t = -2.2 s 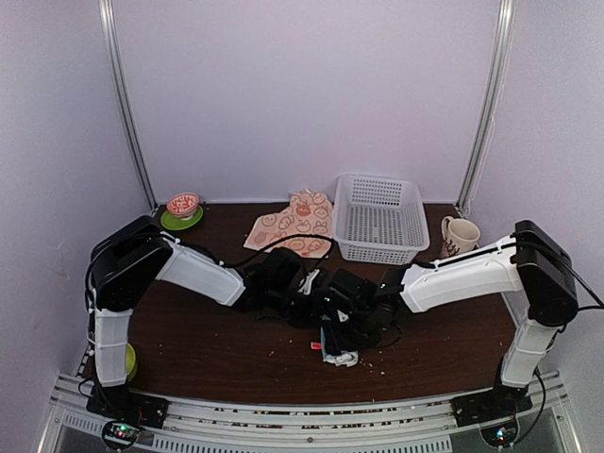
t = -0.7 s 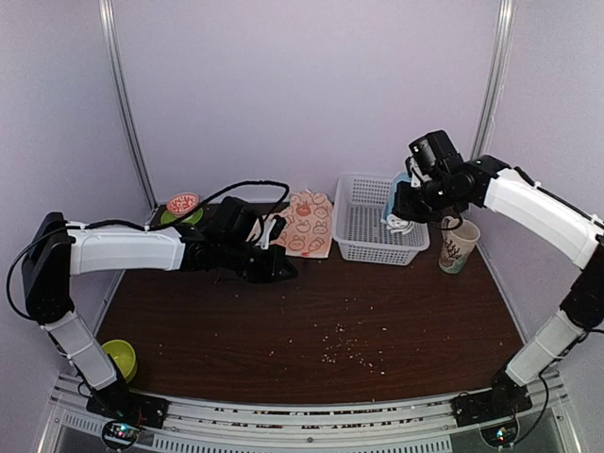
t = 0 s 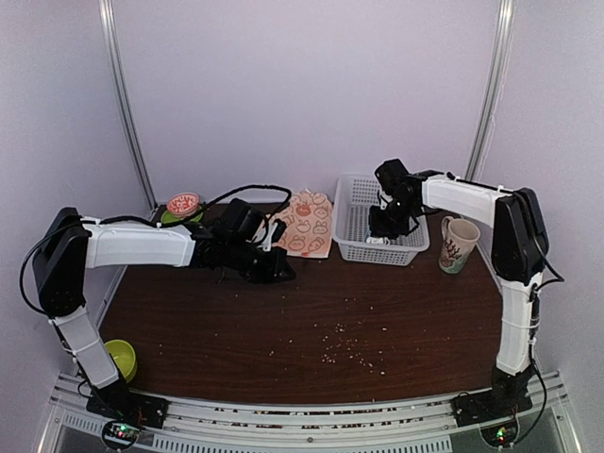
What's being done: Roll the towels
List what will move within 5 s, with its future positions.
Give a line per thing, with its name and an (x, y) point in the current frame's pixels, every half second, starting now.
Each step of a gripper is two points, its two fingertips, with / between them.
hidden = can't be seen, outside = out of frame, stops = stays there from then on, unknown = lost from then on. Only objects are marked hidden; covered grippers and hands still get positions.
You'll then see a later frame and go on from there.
rolled blue towel: (380, 229) (382, 258) (367, 302) (375, 243) (379, 245) (385, 244) (394, 249) (394, 254) (389, 261) stops
white plastic basket: (380, 221) (383, 249) (378, 283) stops
robot's left gripper: (294, 276)/(294, 276) (293, 277)/(294, 277) (287, 276)/(288, 276) (287, 282)/(288, 282) (287, 284)/(288, 284) (281, 291)/(282, 291) (279, 296)/(280, 295) (280, 296)/(281, 295) (281, 296)/(282, 296) stops
robot's right gripper: (373, 236)/(377, 236) (374, 270)/(378, 271) (360, 316)/(364, 316) (369, 249)/(374, 250) (376, 241)/(378, 245) (372, 240)/(373, 245) (384, 240)/(385, 245) (386, 250)/(387, 254) (378, 246)/(385, 266) (377, 241)/(391, 272) (387, 254)/(395, 274)

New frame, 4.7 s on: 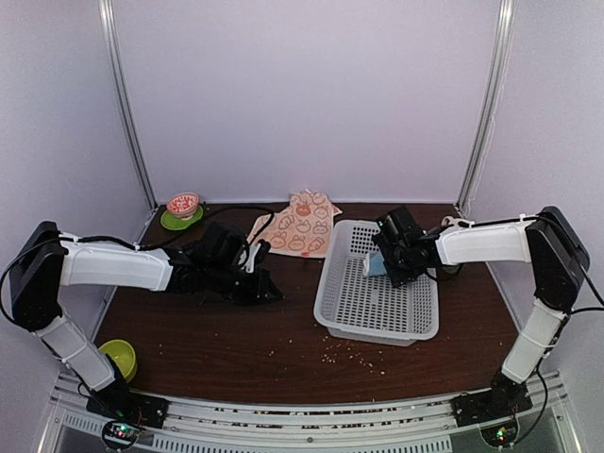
rolled blue towel: (389, 263) (387, 263) (386, 261) (391, 260) (391, 260) (392, 260) (389, 260) (380, 258) (374, 258) stops
robot's left gripper: (281, 298)/(282, 298) (282, 301)/(283, 301) (285, 303)/(286, 302) (285, 303)/(286, 303) (288, 296)/(290, 296) (296, 288)/(297, 288) (298, 288)/(299, 288) (299, 289)/(300, 289) (293, 291)/(295, 291) (274, 286)/(275, 286) (245, 296)/(246, 296)
robot's right gripper: (382, 242)/(395, 273) (385, 254)/(392, 273) (387, 259)/(389, 268) (388, 248)/(395, 272) (391, 225)/(408, 250) (400, 240)/(423, 258) (398, 251)/(413, 263) (387, 249)/(400, 261) (382, 230)/(406, 250) (427, 244)/(451, 256) (428, 290)/(443, 295)

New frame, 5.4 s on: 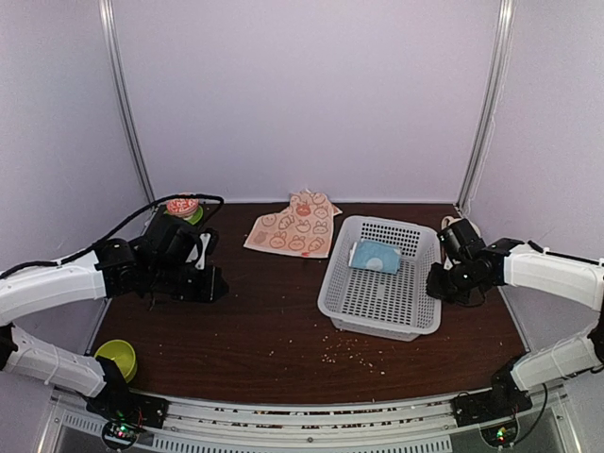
rolled blue towel: (375, 258) (356, 261) (300, 267) (227, 273) (182, 277) (173, 275) (165, 273) stops
white plastic basket: (381, 278) (362, 282) (309, 287) (230, 294) (177, 297) (166, 294) (156, 292) stops
robot's left gripper: (226, 290)/(228, 290) (204, 279)/(206, 279) (186, 268)/(188, 268) (168, 258)/(169, 258) (153, 259)/(155, 258) (150, 268)/(152, 267) (160, 269)/(162, 269) (176, 269)/(176, 269) (164, 280)/(164, 280) (170, 269)/(171, 269) (176, 266)/(176, 266)
robot's right gripper: (429, 291)/(433, 293) (410, 279)/(413, 281) (368, 283)/(372, 284) (276, 292)/(280, 294) (213, 297)/(217, 299) (195, 292)/(204, 298) (212, 248)/(242, 269) (306, 218)/(328, 233) (322, 218)/(340, 233) (328, 214)/(345, 230) (327, 223)/(343, 238)

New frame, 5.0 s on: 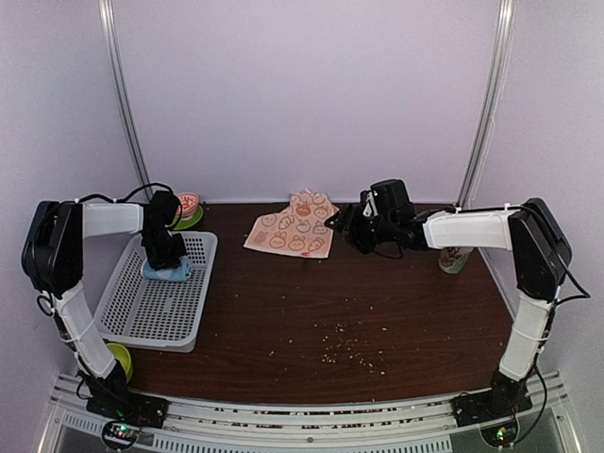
robot's left gripper: (175, 265)/(175, 265) (174, 259)/(174, 259) (169, 256)/(171, 256) (166, 278)/(166, 277) (175, 273)/(175, 273) (174, 259)/(174, 259) (158, 262)/(165, 258) (162, 253)/(169, 249) (205, 259)/(212, 257) (232, 283)/(238, 282) (235, 283)/(240, 283)
robot's right gripper: (327, 222)/(344, 237) (325, 221)/(344, 237) (326, 217)/(345, 233) (330, 209)/(348, 227) (330, 212)/(349, 229) (330, 215)/(348, 232) (331, 218)/(350, 235) (326, 235)/(344, 249) (323, 251)/(334, 256) (335, 265)/(335, 265) (319, 219)/(331, 224)

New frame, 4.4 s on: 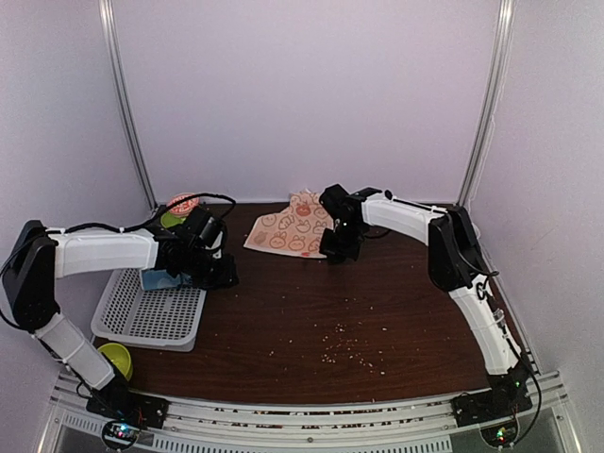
white plastic basket: (156, 292) (154, 282) (151, 279) (142, 284) stops
orange bunny-print towel: (296, 227) (296, 227) (296, 227) (295, 227) (296, 228) (304, 241) (339, 285) (345, 292) (345, 292) (340, 277) (336, 295)
robot's left gripper: (231, 282)/(237, 281) (236, 281)/(240, 281) (232, 287)/(236, 287) (228, 281)/(232, 280) (228, 270)/(232, 269) (232, 269)/(237, 268) (248, 279)/(254, 279) (254, 295)/(260, 295) (252, 294)/(258, 295) (245, 282)/(251, 282) (190, 232)/(196, 231)
robot's right gripper: (333, 264)/(333, 264) (324, 227)/(336, 231) (310, 240)/(321, 246) (306, 235)/(318, 242) (304, 238)/(315, 246) (319, 259)/(334, 265) (380, 310)/(399, 313) (410, 324)/(427, 329) (406, 322)/(415, 325) (390, 287)/(390, 287) (334, 210)/(334, 210)

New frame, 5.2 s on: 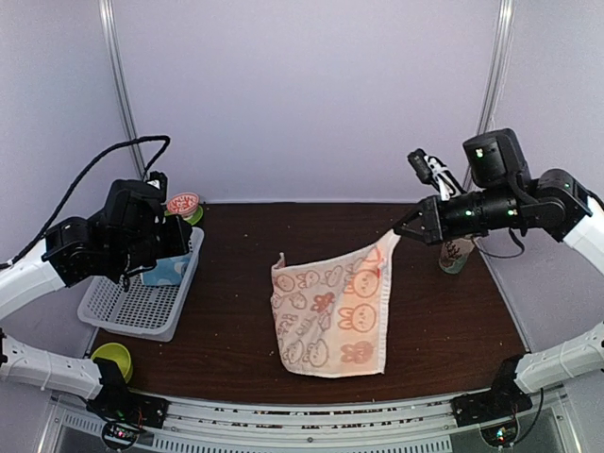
orange bunny-print towel: (335, 310) (376, 322) (375, 326) (375, 327) (375, 327) (367, 304) (360, 280) (326, 307) (326, 338) (330, 331) (331, 328)
robot's left gripper: (184, 230)/(191, 228) (243, 254)/(261, 257) (304, 265)/(320, 268) (302, 273)/(316, 276) (309, 278)/(321, 281) (306, 281)/(307, 281) (239, 200)/(240, 200) (171, 232)/(171, 232) (227, 284)/(227, 284) (238, 247)/(238, 247) (225, 288)/(255, 287)
robot's right gripper: (394, 229)/(394, 229) (437, 270)/(437, 270) (433, 296)/(433, 296) (431, 294)/(431, 294) (432, 293)/(432, 293) (437, 282)/(437, 282) (466, 227)/(466, 227) (477, 239)/(477, 239) (426, 280)/(426, 280) (410, 259)/(410, 259) (408, 264)/(408, 264)

